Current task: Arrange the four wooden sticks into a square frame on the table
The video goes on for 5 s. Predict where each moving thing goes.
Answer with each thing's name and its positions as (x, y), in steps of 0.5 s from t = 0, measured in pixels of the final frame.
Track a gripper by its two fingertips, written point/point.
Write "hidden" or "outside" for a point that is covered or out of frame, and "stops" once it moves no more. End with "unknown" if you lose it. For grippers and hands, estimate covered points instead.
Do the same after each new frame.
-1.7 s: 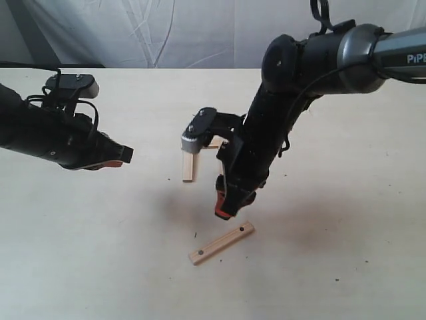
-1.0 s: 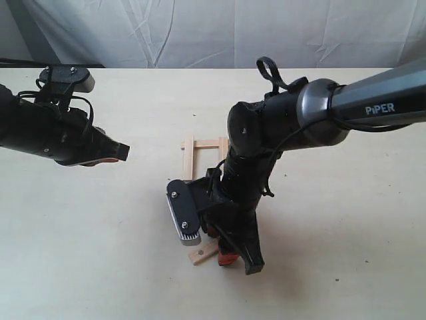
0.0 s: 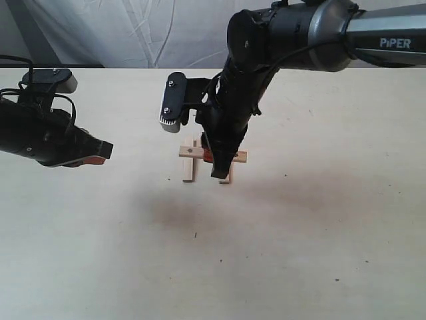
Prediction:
wooden stick with two dots: (213, 155) (210, 162) (206, 170) (209, 172) (212, 173) (216, 173) (210, 172) stops
robot's left gripper: (104, 157)/(104, 157) (104, 157)/(104, 157) (105, 157)/(105, 157) (114, 160)/(114, 160) (163, 158)/(163, 158) (175, 160)/(175, 160) (170, 156)/(170, 156) (171, 157)/(171, 157) stops
robot's right gripper: (205, 164)/(206, 152) (205, 175)/(206, 164) (204, 177)/(204, 166) (201, 176)/(203, 165) (204, 180)/(205, 169) (214, 181)/(214, 171) (206, 179)/(208, 168) (205, 180)/(207, 170) (202, 180)/(207, 163) (212, 153)/(213, 152) (219, 169)/(219, 168)

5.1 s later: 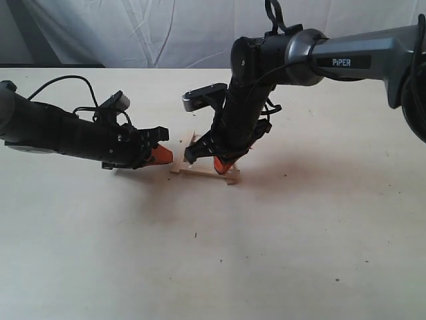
robot's left gripper: (173, 158)/(173, 158) (173, 158)/(173, 158) (171, 159)/(171, 159) (155, 123)/(155, 123) (145, 102)/(146, 102) (161, 110)/(168, 112) (175, 131)/(194, 136) (177, 152)/(200, 156) (181, 150)/(189, 151) (186, 147)/(188, 147) (191, 131)/(191, 131)
robot's right gripper: (218, 171)/(219, 171) (218, 172)/(218, 172) (218, 172)/(218, 172) (220, 173)/(220, 172) (208, 138)/(208, 138) (258, 121)/(259, 121) (252, 122)/(253, 122) (252, 123)/(253, 123) (247, 127)/(247, 127) (254, 132)/(255, 132) (243, 142)/(244, 142)

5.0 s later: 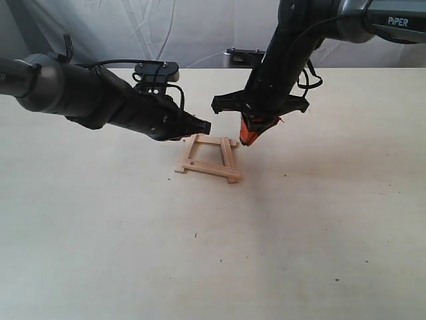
robot's left gripper: (191, 131)/(191, 131) (172, 128)/(172, 128) (170, 135)/(181, 133) (169, 146)/(186, 143) (179, 149)/(196, 147) (179, 156)/(196, 156) (177, 162)/(194, 163) (176, 163)/(193, 164) (180, 159)/(197, 158) (177, 147)/(179, 147) (179, 159)/(179, 159)
robot's right gripper: (243, 142)/(244, 142) (219, 136)/(220, 136) (226, 158)/(227, 158) (215, 158)/(215, 158) (234, 166)/(234, 166) (235, 172)/(235, 172) (236, 171)/(236, 171) (235, 168)/(235, 168) (235, 160)/(235, 160) (234, 159)/(234, 159) (203, 178)/(203, 178)

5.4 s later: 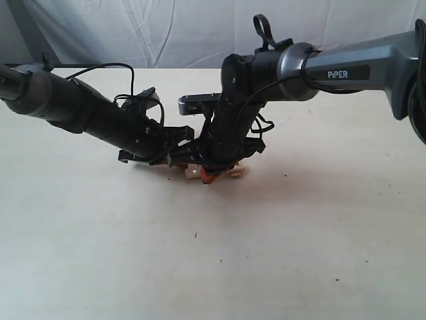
robot's left gripper: (189, 165)/(189, 165) (189, 165)/(190, 165) (190, 166)/(191, 166) (182, 164)/(183, 164) (168, 155)/(168, 155) (168, 156)/(168, 156) (169, 156)/(169, 156) (148, 126)/(148, 126) (37, 80)/(37, 80) outside outside
robot's right gripper: (205, 180)/(205, 180) (211, 181)/(212, 181) (209, 178)/(209, 178) (212, 169)/(212, 169) (198, 180)/(198, 180) (195, 176)/(195, 176) (191, 167)/(192, 167) (250, 121)/(250, 121) (314, 95)/(315, 95) (385, 90)/(385, 90) (387, 88)/(387, 88)

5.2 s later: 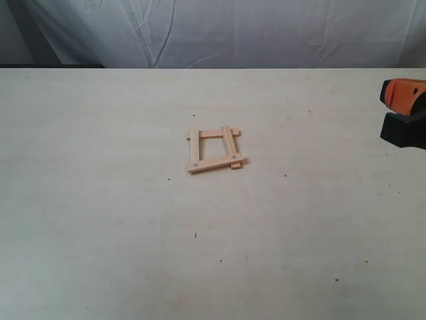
robot's right gripper: (387, 88)/(387, 88) outside outside outside outside stops

